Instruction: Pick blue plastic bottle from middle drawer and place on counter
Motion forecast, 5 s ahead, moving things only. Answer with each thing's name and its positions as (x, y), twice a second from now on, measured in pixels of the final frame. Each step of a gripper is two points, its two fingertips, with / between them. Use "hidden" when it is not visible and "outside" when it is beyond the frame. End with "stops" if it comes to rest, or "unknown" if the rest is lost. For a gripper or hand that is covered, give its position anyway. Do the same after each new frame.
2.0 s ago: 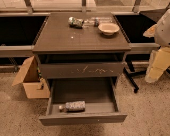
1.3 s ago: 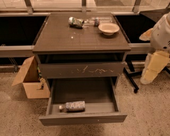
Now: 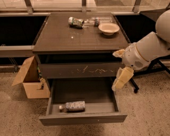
robot gripper with yellow fingers: (114, 89)/(113, 54) (111, 91)/(109, 58) (107, 93)/(105, 61) (104, 96)/(103, 65) (101, 97)/(99, 67) (96, 100)/(94, 71) (93, 102)/(90, 75) (91, 104)/(88, 78) (87, 106)/(85, 82) (82, 109)/(82, 86) (80, 110)/(80, 87)

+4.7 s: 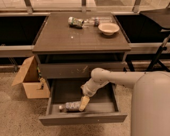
blue-labelled plastic bottle: (73, 107) (73, 107) (73, 107) (73, 107) (73, 107) (73, 107) (73, 107) (73, 107) (73, 106) (72, 102) (73, 100)
robot gripper with yellow fingers: (81, 110)/(81, 87) (80, 110)/(80, 87) (79, 107)/(78, 85) (76, 106)/(76, 85) (74, 106)/(75, 86) (73, 107)/(74, 87) (71, 109)/(73, 89) (70, 110)/(72, 90) (69, 110)/(71, 92) (68, 107)/(70, 95) (71, 105)/(71, 94)

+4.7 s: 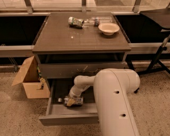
blue-labelled plastic bottle: (71, 101) (74, 99) (77, 97) (79, 96) (78, 95) (78, 93) (79, 90) (80, 87) (84, 79) (85, 69) (87, 60)
robot gripper with yellow fingers: (68, 105)/(70, 96) (72, 104)/(72, 93) (75, 103)/(74, 91) (77, 102)/(75, 90) (76, 102)/(73, 89) (75, 101)/(73, 87) (75, 98)/(73, 84) (76, 95)/(73, 80) (80, 88)/(76, 72) (81, 79)/(77, 62) (82, 70)/(78, 53)

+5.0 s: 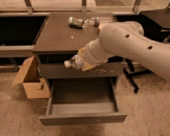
blue-labelled plastic bottle: (87, 60) (86, 54) (85, 47) (83, 41) (81, 36) (80, 33) (79, 32) (78, 33) (78, 32) (75, 33) (74, 33)
robot gripper with yellow fingers: (82, 70)/(78, 53) (81, 64)/(77, 46) (81, 57)/(77, 40) (79, 51)/(75, 34) (78, 45)/(74, 29) (77, 42)/(74, 26) (76, 40)/(74, 25) (75, 40)/(74, 25) (74, 39)/(73, 25) (75, 42)/(74, 22) (75, 44)/(75, 18)

